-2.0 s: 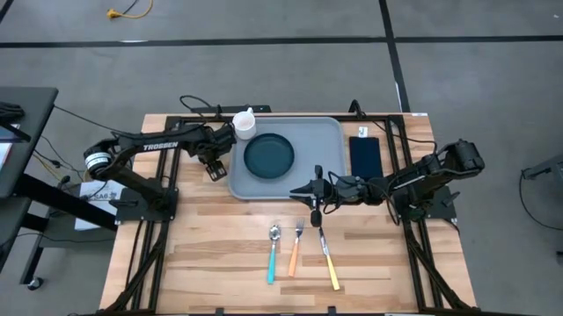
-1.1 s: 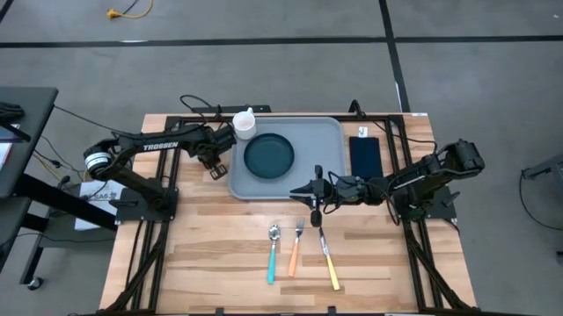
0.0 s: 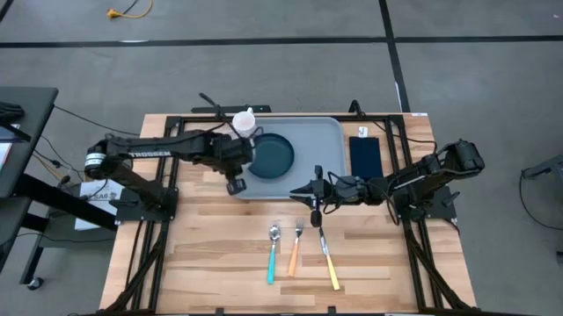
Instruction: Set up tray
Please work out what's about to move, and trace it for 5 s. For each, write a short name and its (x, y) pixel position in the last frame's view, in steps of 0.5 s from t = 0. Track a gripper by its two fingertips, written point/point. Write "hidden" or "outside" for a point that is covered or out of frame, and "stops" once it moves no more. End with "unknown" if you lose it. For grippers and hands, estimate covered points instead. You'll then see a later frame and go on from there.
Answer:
white bowl: (233, 151) hidden hidden (266, 151) stops
robot's left gripper: (241, 169)/(241, 169) (264, 162)/(264, 162) (269, 168)/(269, 168) (270, 167)/(270, 167) (268, 167)/(268, 167) (270, 166)/(270, 166) (270, 165)/(270, 168) (263, 162)/(265, 166) (267, 165)/(268, 171) (246, 203)/(246, 208) (239, 206)/(238, 211)
robot's right gripper: (290, 196)/(290, 193) (291, 197)/(291, 193) (297, 210)/(296, 206) (298, 213)/(298, 209) (298, 213)/(298, 209) (298, 213)/(298, 209) (298, 213)/(298, 209) (298, 213)/(298, 209) (299, 214)/(299, 210) (298, 215)/(298, 211) (304, 192)/(305, 189)

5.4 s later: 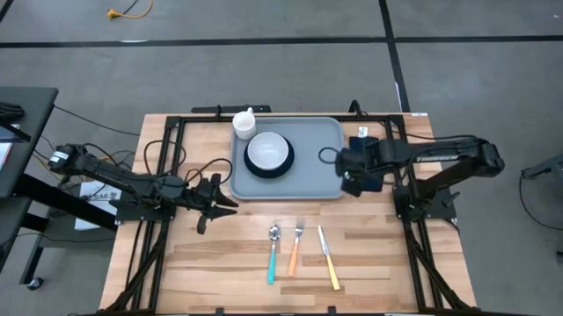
folded navy napkin: (366, 161) (366, 161) (366, 161) (366, 161) (368, 162) (374, 164) (378, 163) hidden hidden hidden (315, 143)
robot's right gripper: (353, 166)/(354, 163) (360, 175)/(361, 172) (362, 186)/(362, 183) (365, 188)/(365, 186) (372, 189)/(372, 189) (367, 182)/(367, 182) (355, 187)/(355, 187) (340, 167)/(340, 167) (340, 102)/(340, 102) (320, 141)/(320, 141) (312, 157)/(312, 157)

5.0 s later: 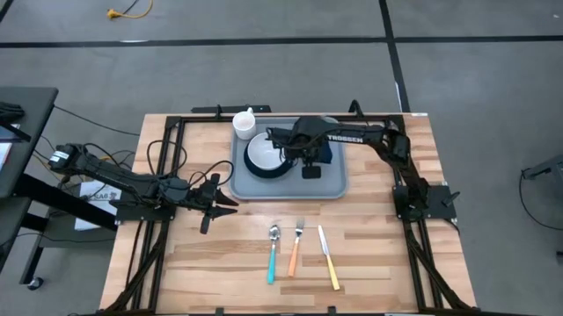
robot's left gripper: (239, 206)/(238, 211) (239, 206)/(238, 211) (239, 206)/(238, 211) (239, 206)/(238, 211) (239, 206)/(238, 211) (239, 206)/(238, 211) (239, 204)/(238, 209) (243, 208)/(242, 213) (250, 221)/(250, 225) (245, 238)/(244, 243) (236, 251)/(234, 257)
robot's right gripper: (313, 157)/(313, 157) (313, 163)/(313, 163) (311, 163)/(311, 163) (310, 163)/(310, 163) (310, 164)/(310, 162) (317, 164)/(318, 159) (309, 163)/(310, 158) (307, 179)/(309, 174) (296, 213)/(297, 207) (298, 230)/(298, 225) (301, 242)/(302, 236)

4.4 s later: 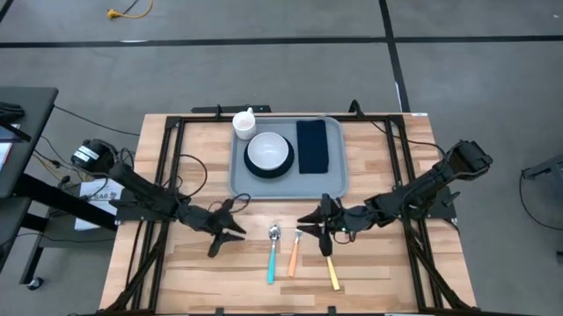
robot's left gripper: (247, 234)/(245, 239) (237, 251)/(235, 257) (227, 260)/(225, 266) (228, 259)/(225, 265) (227, 258)/(224, 264) (227, 253)/(225, 259) stops
robot's right gripper: (297, 228)/(298, 222) (299, 242)/(300, 236) (318, 239)/(321, 235) (328, 261)/(332, 258) (323, 264)/(327, 260) (322, 269)/(325, 264) (325, 266)/(329, 261) (325, 267)/(330, 259) (318, 258)/(324, 252) (285, 249)/(291, 247) (289, 239)/(293, 238)

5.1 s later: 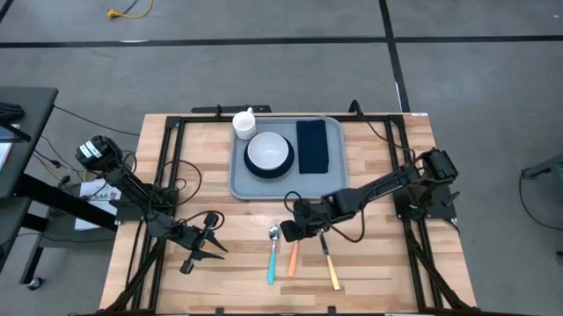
orange-handled fork: (296, 248) (296, 248) (296, 248) (296, 248) (296, 248) (296, 248) (295, 248) (295, 248) (297, 246) (304, 241) (311, 237)
robot's right gripper: (289, 239)/(293, 238) (290, 238)/(300, 236) (293, 236)/(303, 234) (291, 240)/(301, 238) (294, 238)/(305, 236) (292, 242)/(302, 240) (294, 243)/(304, 241) (299, 241)/(303, 240) (299, 241)/(303, 240) (302, 239)/(304, 239) (310, 230)/(310, 230)

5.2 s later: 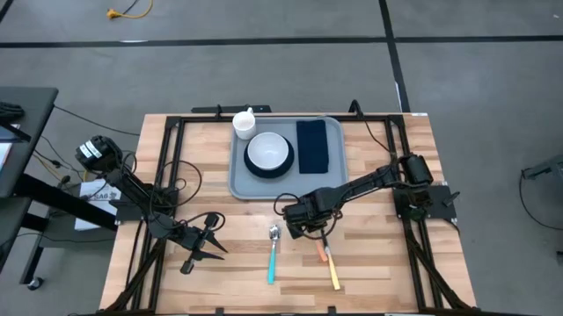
orange-handled fork: (314, 235) (314, 235) (314, 236) (313, 236) (312, 236) (312, 236) (312, 236) (314, 235) (314, 229) (315, 219) (312, 184)
robot's right gripper: (312, 227)/(312, 227) (312, 228)/(312, 228) (310, 229)/(313, 228) (309, 230)/(314, 227) (307, 232)/(312, 229) (306, 232)/(311, 229) (306, 230)/(311, 228) (309, 231)/(313, 229) (305, 228)/(306, 227) (309, 216)/(309, 215) (310, 174)/(310, 174)

